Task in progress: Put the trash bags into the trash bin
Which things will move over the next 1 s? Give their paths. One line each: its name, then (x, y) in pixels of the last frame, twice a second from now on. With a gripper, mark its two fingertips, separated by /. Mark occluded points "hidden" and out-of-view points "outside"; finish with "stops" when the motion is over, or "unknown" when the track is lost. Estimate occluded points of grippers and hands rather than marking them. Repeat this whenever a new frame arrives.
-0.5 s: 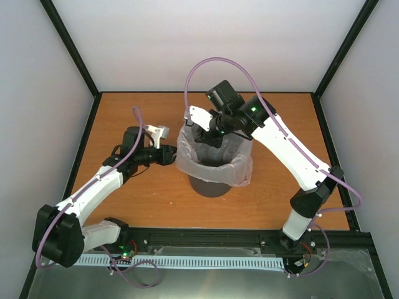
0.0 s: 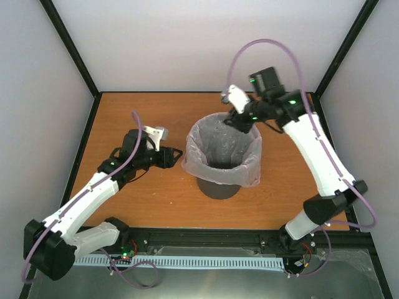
robot's left gripper: (170, 150)/(182, 153) (142, 120)/(166, 125) (138, 103)/(165, 108)
robot's right gripper: (225, 123)/(230, 115) (267, 119)/(292, 110) (293, 96)/(322, 95)

